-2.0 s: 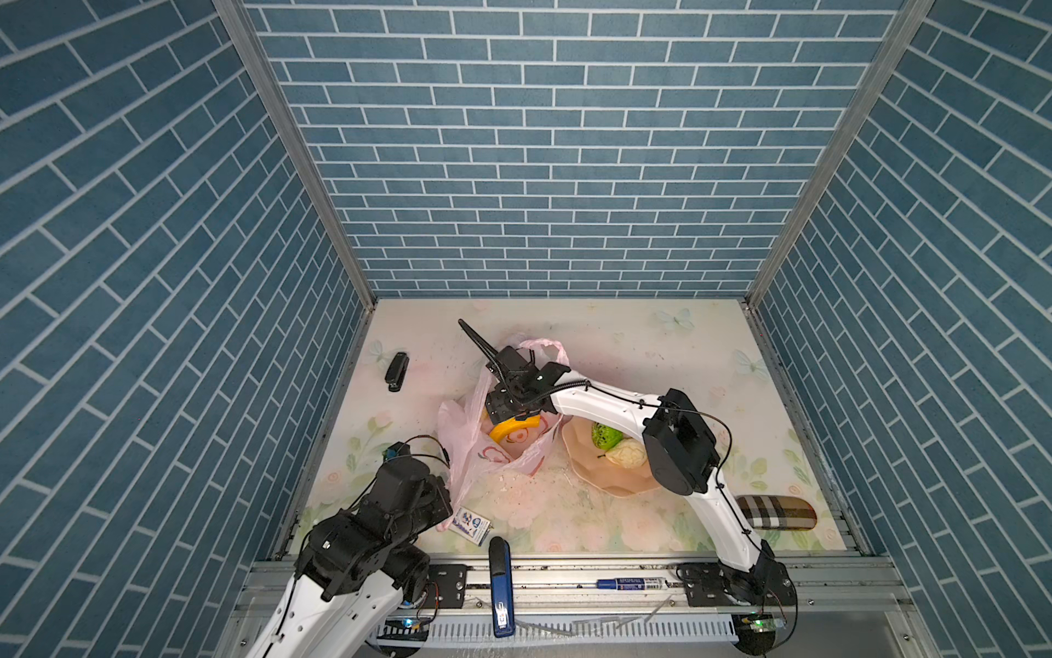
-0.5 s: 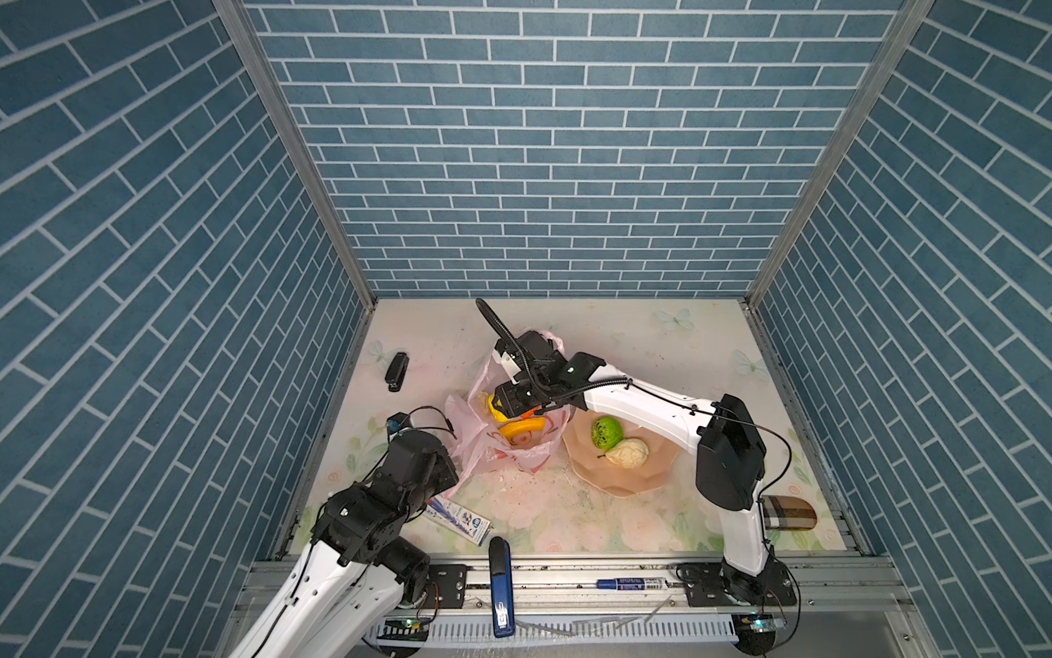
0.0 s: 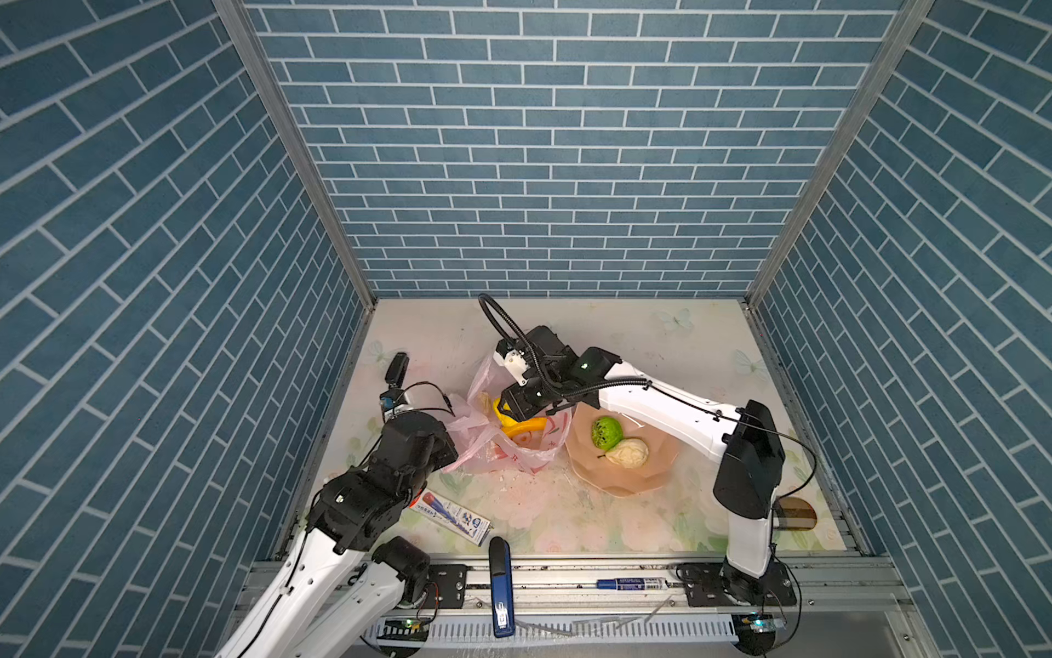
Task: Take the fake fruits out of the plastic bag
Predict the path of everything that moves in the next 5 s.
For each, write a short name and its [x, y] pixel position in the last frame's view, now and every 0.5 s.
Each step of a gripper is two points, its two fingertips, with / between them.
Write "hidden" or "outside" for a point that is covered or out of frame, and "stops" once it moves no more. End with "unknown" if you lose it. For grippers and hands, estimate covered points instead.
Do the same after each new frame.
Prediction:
round yellow fake fruit: [508, 410] [506, 398] [480, 386] [472, 389] [467, 348] [506, 329] [560, 357] [614, 384] [626, 404] [627, 419] [625, 424]
robot's right gripper: [500, 410]/[516, 399] [499, 398]/[515, 386] [468, 381]/[482, 372] [468, 395]/[482, 390] [449, 339]/[463, 330] [498, 326]/[514, 317] [600, 284]/[621, 278] [614, 374]/[633, 368] [619, 399]/[638, 396] [618, 411]/[636, 409] [614, 415]/[639, 413]

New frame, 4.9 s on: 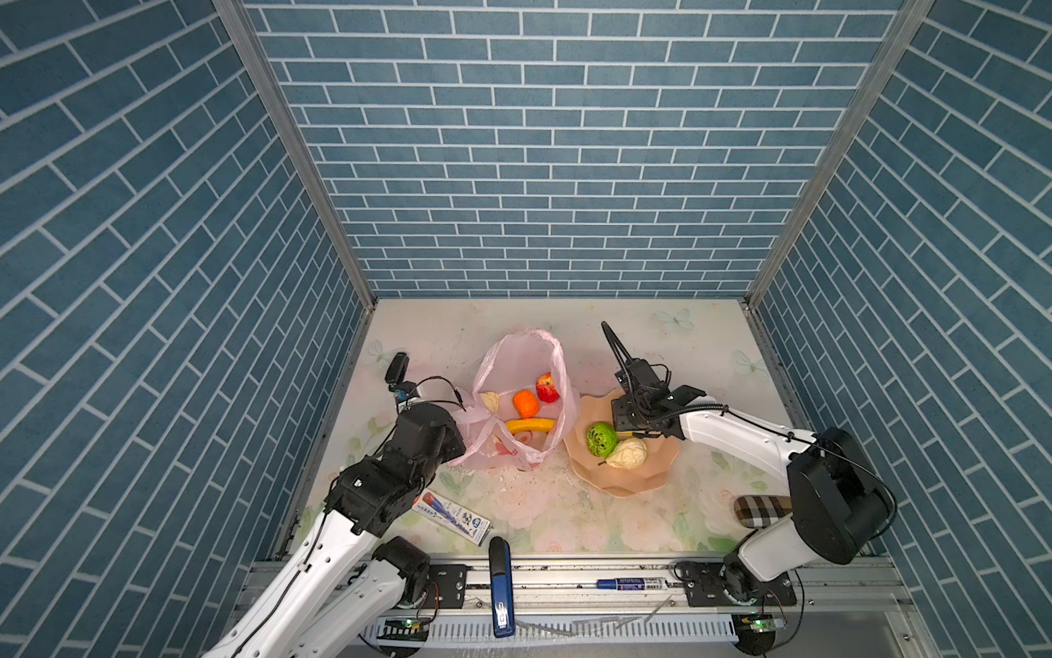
pink plastic bag: [518, 403] [518, 405] [518, 414] [510, 434] [512, 434] [513, 439] [515, 424] [514, 416] [513, 413] stops
robot's left gripper: [447, 426]/[449, 425] [449, 427]/[451, 427] [445, 471]/[446, 471] [432, 502]/[433, 501] [437, 485]/[438, 484] [439, 473]/[439, 473] [436, 481]/[437, 481] [443, 485]/[444, 484] [450, 479]/[451, 479] [449, 478]/[450, 478] [447, 466]/[447, 466]
robot's right gripper: [615, 415]/[638, 414] [616, 413]/[644, 411] [592, 357]/[616, 344] [507, 389]/[517, 377] [527, 474]/[533, 465] [539, 499]/[545, 490] [529, 438]/[544, 427] [520, 411]/[543, 398] stops

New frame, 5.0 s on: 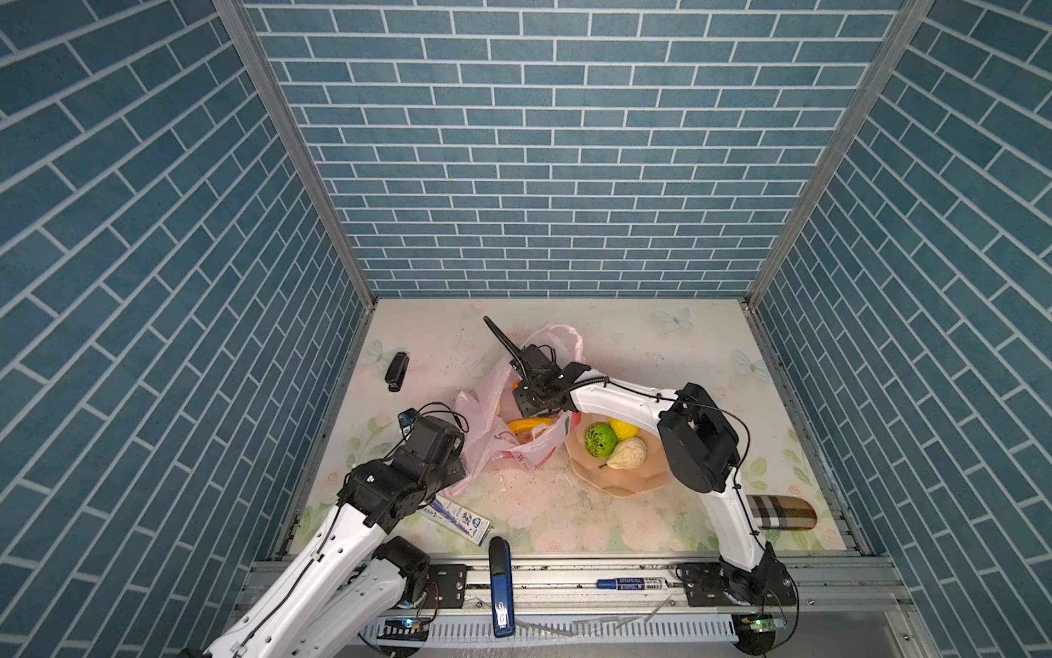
fake orange: [524, 393] [519, 386] [518, 383] [520, 368] [526, 326] [588, 316] [632, 367] hidden hidden hidden hidden
robot's left gripper: [447, 464]/[448, 464] [441, 440]/[442, 440] [431, 422]/[432, 422] [434, 424]/[435, 423] [435, 426]/[436, 425] [438, 428]/[439, 427] stops
robot's right gripper: [520, 401]/[535, 394] [512, 391]/[527, 384] [517, 399]/[531, 390] [500, 384]/[513, 374] [494, 348]/[509, 337] [596, 297]/[617, 290] [625, 391]/[643, 385] [644, 426]/[664, 423] [650, 443]/[669, 441] stops

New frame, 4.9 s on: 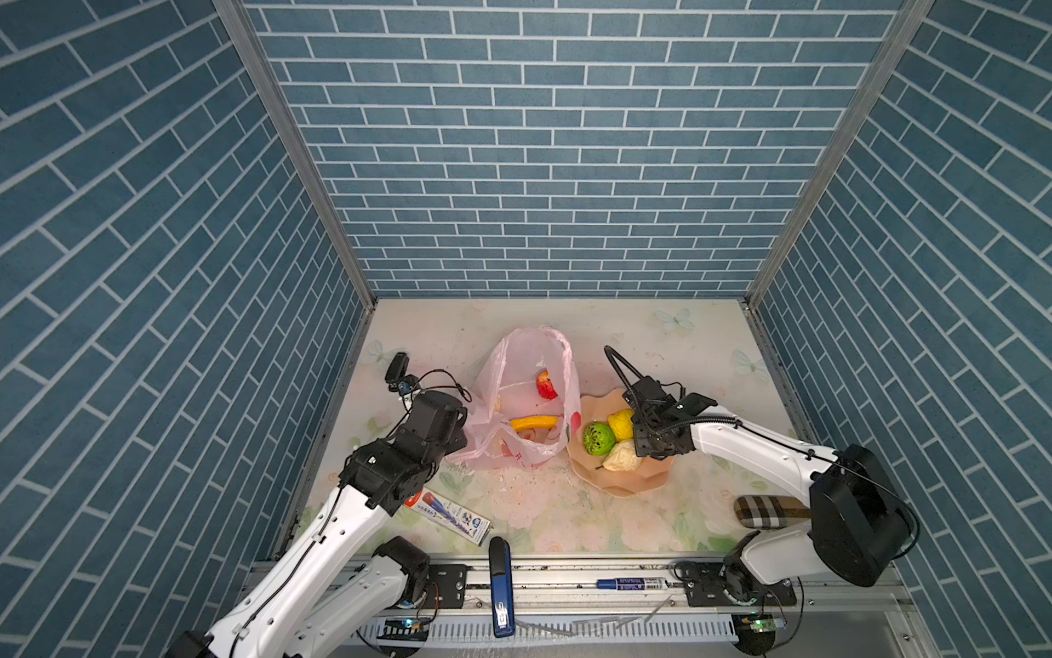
pink plastic bag: [523, 400] [523, 403] [518, 409] [513, 417] [511, 434] [510, 435] [510, 424] [510, 417] stops
robot's left gripper: [443, 424]/[445, 423] [442, 422]/[445, 421] [438, 447]/[439, 447] [422, 468]/[423, 468] [422, 471]/[423, 471] [415, 483]/[416, 482] [414, 483]/[415, 482] [421, 475]/[422, 474] [426, 470]/[427, 469] stops
robot's right gripper: [643, 443]/[669, 441] [642, 417]/[670, 415] [566, 370]/[580, 361] [513, 421]/[519, 416] [526, 500]/[530, 493] [534, 477]/[540, 468] [525, 438]/[534, 427] [527, 431]/[536, 419] [521, 431]/[529, 421] stops

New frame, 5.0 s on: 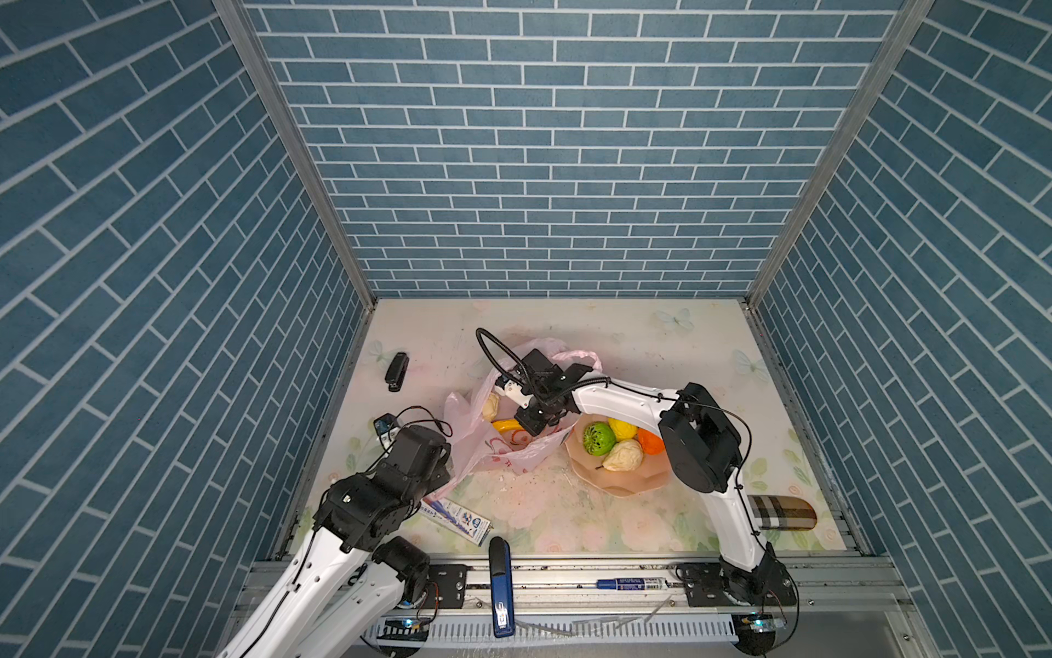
yellow fake banana: [521, 426] [522, 426] [523, 426] [522, 427] [519, 428] [518, 428] [515, 423] [513, 416] [515, 408] [517, 409] [513, 393]
robot's left gripper: [428, 465]/[429, 464] [428, 462]/[429, 461] [430, 457]/[431, 456] [430, 456]/[431, 456] [422, 475]/[423, 474] [424, 477]/[425, 476] [427, 473]/[428, 473] [432, 465]/[432, 464] [432, 447]/[433, 446] [416, 423]/[417, 422] [402, 426]/[403, 425]
robot's right gripper: [520, 423]/[521, 422] [532, 422]/[533, 421] [537, 416]/[537, 416] [538, 416]/[539, 416] [525, 434]/[536, 416] [517, 433]/[530, 413] [521, 435]/[529, 422] [523, 432]/[527, 425] [522, 420]/[526, 412] [537, 421]/[542, 413] [533, 404]/[538, 396]

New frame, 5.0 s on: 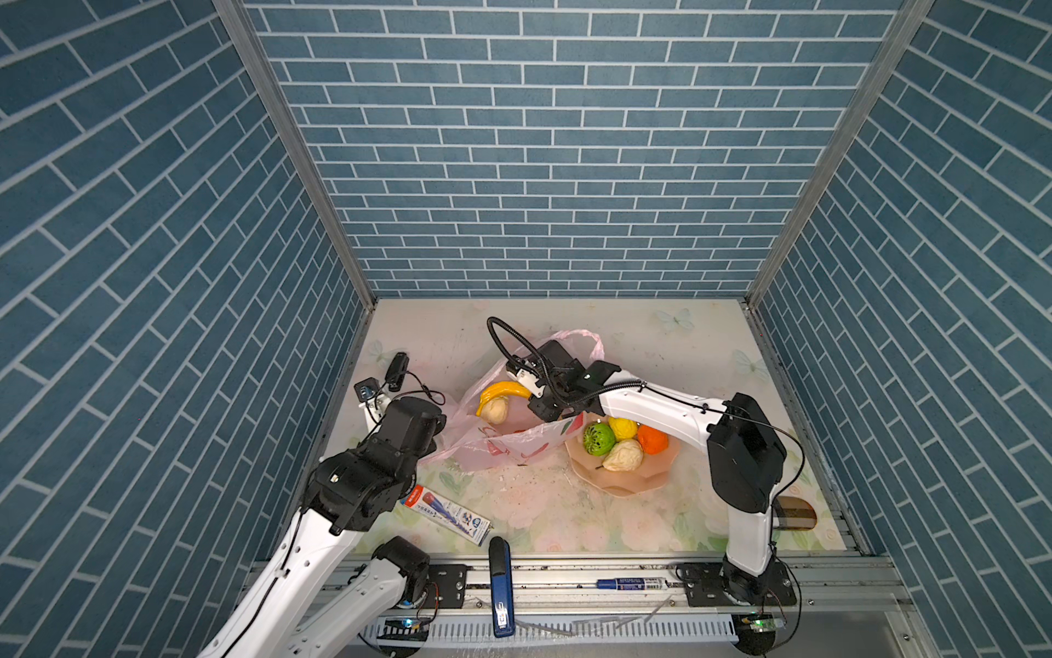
yellow fake banana: [513, 393] [506, 377] [498, 360] [487, 333] [482, 294] [511, 275] [582, 315] [623, 348] [619, 369] [619, 389] [620, 411]
robot's left gripper: [402, 426]/[403, 425] [407, 416]/[408, 416] [398, 410]/[399, 409] [418, 409]/[419, 408] stops
robot's right gripper: [533, 404]/[538, 396] [527, 388]/[533, 380] [520, 379]/[526, 371] [508, 351]/[514, 343] [495, 303]/[504, 296] [542, 280]/[552, 274] [631, 324]/[641, 323] [638, 379]/[647, 378] [637, 392]/[646, 390] [631, 413]/[641, 411] [634, 436]/[643, 434]

